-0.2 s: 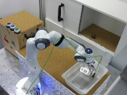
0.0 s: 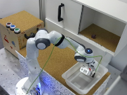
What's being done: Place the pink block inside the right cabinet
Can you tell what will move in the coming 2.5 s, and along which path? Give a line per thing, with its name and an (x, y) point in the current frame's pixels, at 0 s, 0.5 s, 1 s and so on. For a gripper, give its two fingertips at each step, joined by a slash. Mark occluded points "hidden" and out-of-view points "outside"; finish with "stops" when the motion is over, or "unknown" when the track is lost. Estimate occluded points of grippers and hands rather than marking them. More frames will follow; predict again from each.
pink block: (90, 70) (90, 69) (91, 68) (92, 61) (96, 49) (99, 43)
gripper: (93, 70)/(87, 67) (94, 70)/(87, 67) (92, 70)/(90, 68) (95, 61)/(92, 60) (98, 47)/(95, 46) (101, 40)/(99, 39)

